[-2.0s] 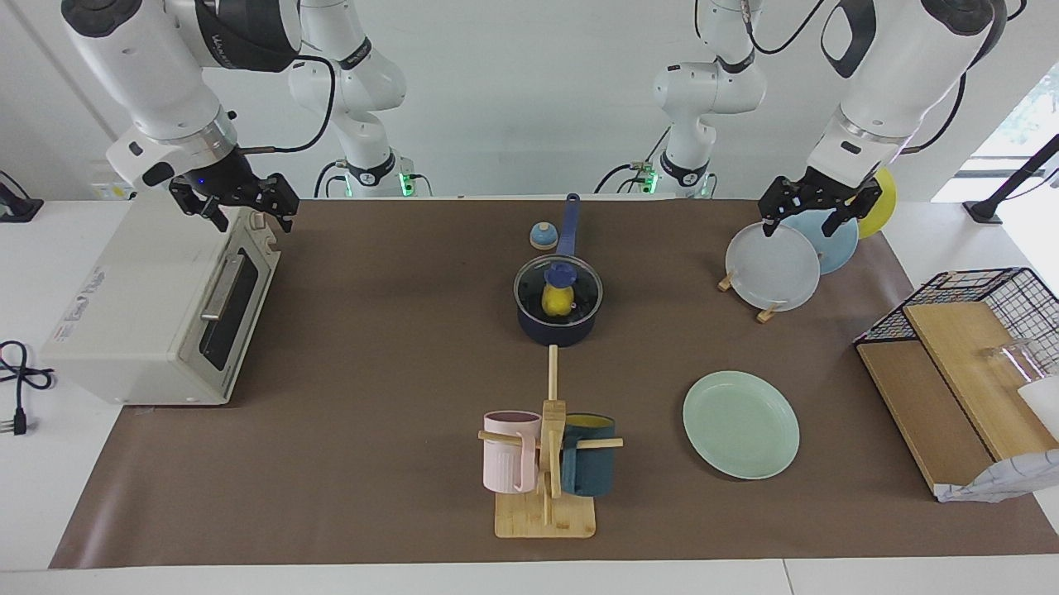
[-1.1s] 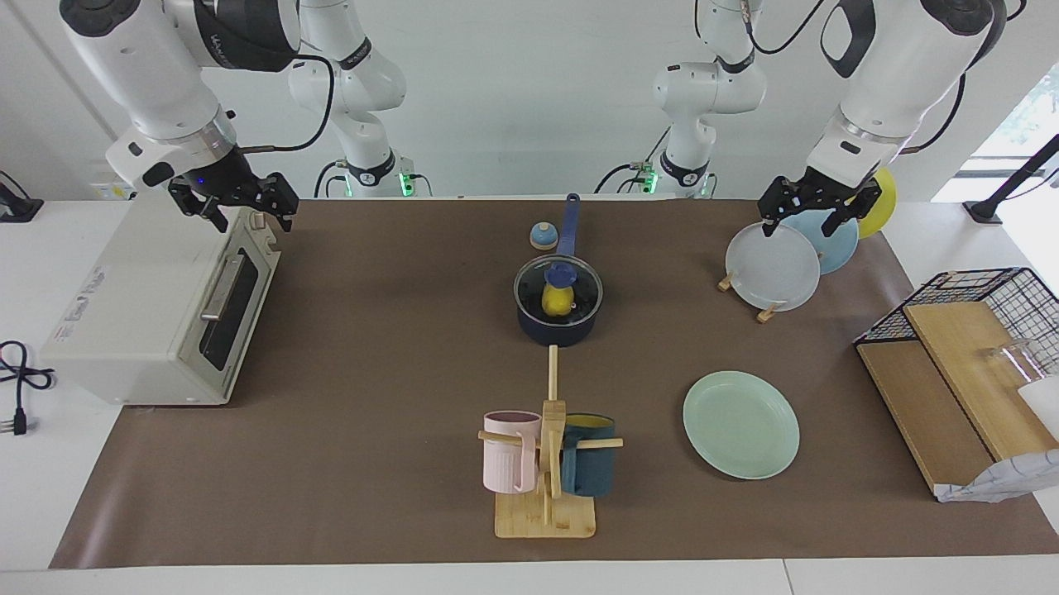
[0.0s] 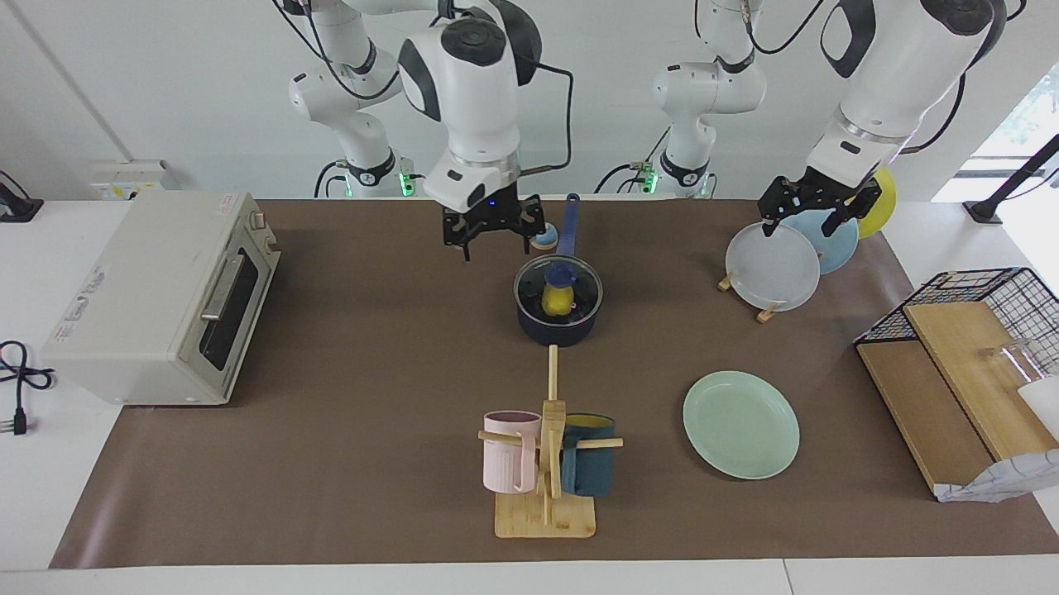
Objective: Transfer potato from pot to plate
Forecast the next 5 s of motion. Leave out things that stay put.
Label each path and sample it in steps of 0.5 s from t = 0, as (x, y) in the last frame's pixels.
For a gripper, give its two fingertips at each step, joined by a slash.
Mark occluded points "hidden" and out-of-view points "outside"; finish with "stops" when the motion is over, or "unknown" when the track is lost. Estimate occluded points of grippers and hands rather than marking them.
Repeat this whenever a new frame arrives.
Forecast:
glass lid with blue knob: (558, 288) (558, 288) (558, 288) (558, 288) (558, 288) (549, 291) (525, 298) (398, 338) (330, 352) stops
robot's left gripper: (770, 232)/(825, 231) (770, 232)/(826, 231) (772, 234)/(827, 233) (772, 234)/(827, 233) (772, 234)/(827, 233) (769, 234)/(824, 233) (761, 233)/(817, 234) (659, 235)/(712, 231) (557, 258)/(602, 252) (533, 290)/(574, 284) (534, 292)/(575, 289)
robot's right gripper: (471, 258)/(525, 252) (536, 270)/(584, 264) (536, 279)/(581, 272) (539, 280)/(578, 274) (541, 283)/(579, 277) (545, 284)/(576, 278) (515, 286)/(549, 281) (378, 334)/(415, 327) (306, 351)/(339, 341) (307, 342)/(346, 330) (270, 303)/(325, 291)

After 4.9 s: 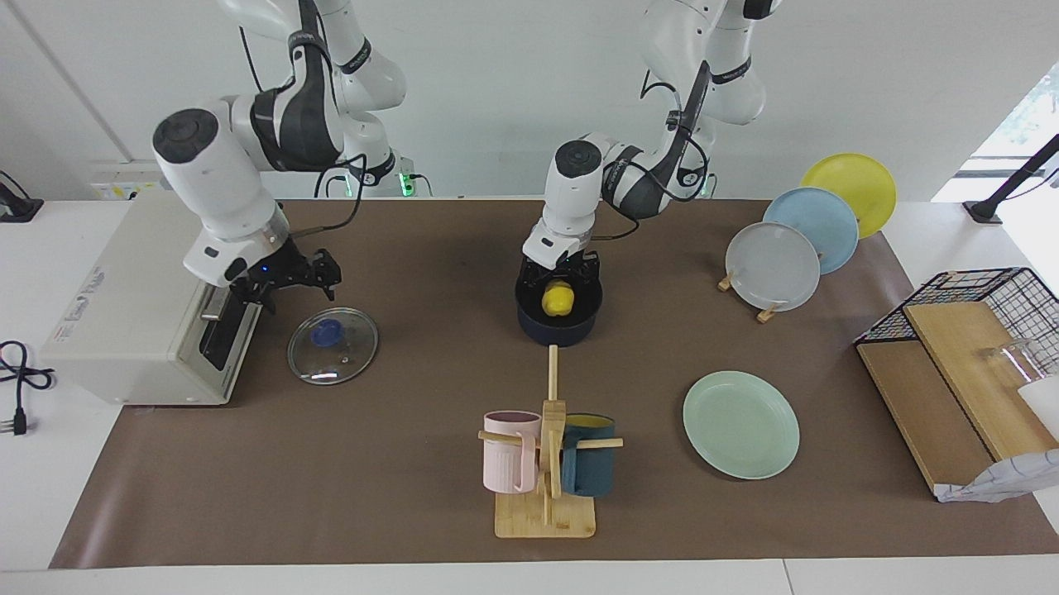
yellow potato: (558, 297) (558, 297) (553, 299) (555, 299) (571, 285) (673, 292) (745, 352) (745, 406) stops
robot's left gripper: (534, 292)/(575, 289) (533, 294)/(575, 291) (537, 295)/(565, 293) (540, 295)/(567, 293) (556, 281)/(584, 277) (659, 286)/(691, 280) (738, 365)/(768, 360) (729, 399)/(759, 395) (724, 398)/(769, 393) (774, 335)/(827, 329) (796, 234)/(851, 227)
robot's right gripper: (276, 311)/(330, 299) (247, 221)/(305, 217) (237, 229)/(295, 228) (226, 236)/(285, 236) stops

